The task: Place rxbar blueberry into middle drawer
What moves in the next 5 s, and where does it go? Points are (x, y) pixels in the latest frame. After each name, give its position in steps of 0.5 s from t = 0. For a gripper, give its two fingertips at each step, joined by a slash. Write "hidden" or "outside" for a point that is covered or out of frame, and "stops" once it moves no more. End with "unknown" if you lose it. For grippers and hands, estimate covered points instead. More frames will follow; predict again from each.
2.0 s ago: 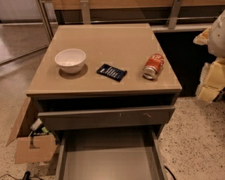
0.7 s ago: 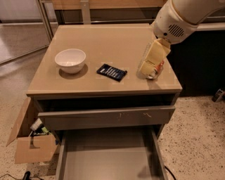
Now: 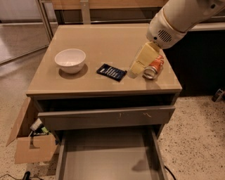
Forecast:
robot gripper: (131, 77)/(129, 71) (117, 74)/(117, 68) (110, 73)/(110, 67) (106, 77)/(107, 69) (103, 80)/(105, 70) (104, 84)/(106, 72) (104, 87)/(108, 74) (104, 87)/(108, 74) (104, 86)/(109, 73) (105, 82)/(110, 71) (107, 77)/(111, 70)

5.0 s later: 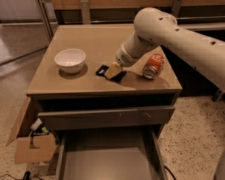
dark blue snack bar: (111, 73) (114, 73) (122, 70) (129, 81) (136, 99) (134, 106) (128, 125) (121, 143) (117, 157) (117, 156) (117, 154)
robot gripper: (107, 77)/(111, 70) (110, 76)/(114, 69) (117, 74)/(122, 65) (125, 85)/(131, 74) (133, 103)/(139, 90) (131, 110)/(137, 97) (124, 129)/(131, 117) (118, 147)/(124, 135) (114, 160)/(120, 149) (114, 159)/(120, 149) (114, 157)/(120, 148)

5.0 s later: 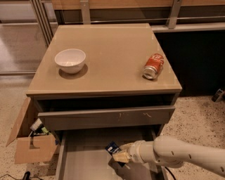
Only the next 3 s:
dark blue snack bar: (117, 154) (118, 149) (120, 149) (118, 153) (117, 156) stops
robot gripper: (114, 157)/(120, 148) (115, 152)/(121, 143) (117, 151)/(122, 143) (115, 156)/(120, 147) (114, 159)/(120, 150) (114, 160)/(119, 151) (115, 159)/(121, 149)

